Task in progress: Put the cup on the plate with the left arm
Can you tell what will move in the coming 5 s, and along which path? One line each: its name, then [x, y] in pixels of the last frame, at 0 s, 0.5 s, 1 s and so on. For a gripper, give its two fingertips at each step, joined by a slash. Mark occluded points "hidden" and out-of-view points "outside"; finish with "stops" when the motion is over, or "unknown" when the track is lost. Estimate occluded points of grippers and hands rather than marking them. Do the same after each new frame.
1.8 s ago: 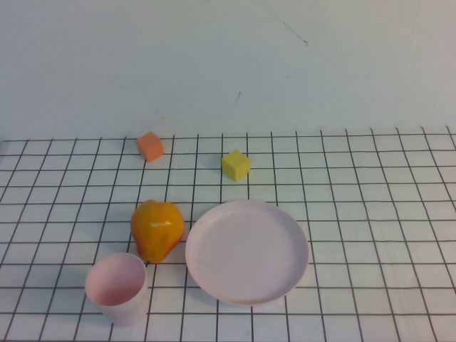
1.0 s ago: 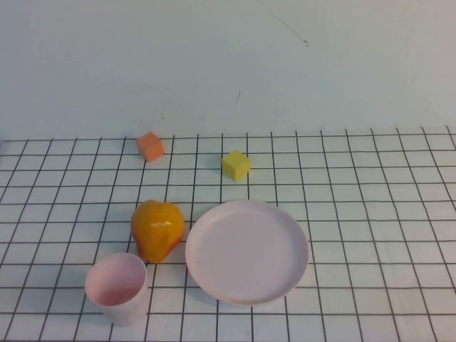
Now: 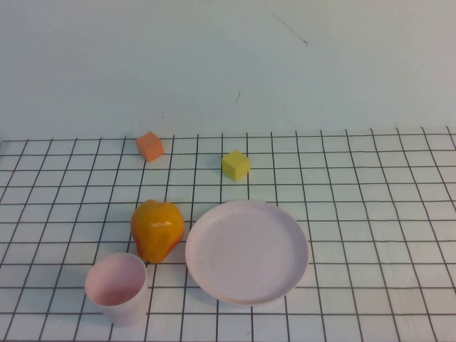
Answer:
pink cup: [118, 289] [118, 289] [118, 289] [127, 284] [144, 276] [195, 233] [238, 221] [241, 237] stops
robot's left gripper: outside [36, 281]/[38, 281] [57, 256]/[98, 261] [71, 267]/[104, 267] [101, 286]/[105, 286] [166, 228]/[167, 228] [220, 203]/[220, 204] [218, 218]/[230, 222] [201, 122]/[206, 124] [110, 31]/[110, 32] [109, 225]/[109, 225]

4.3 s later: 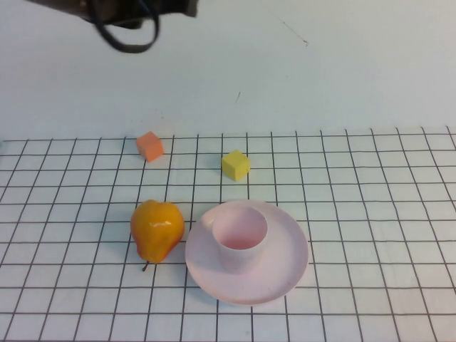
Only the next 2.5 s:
robot's left gripper: [149, 8]/[150, 8] [106, 157]/[106, 157] [103, 272]/[103, 272] outside outside outside

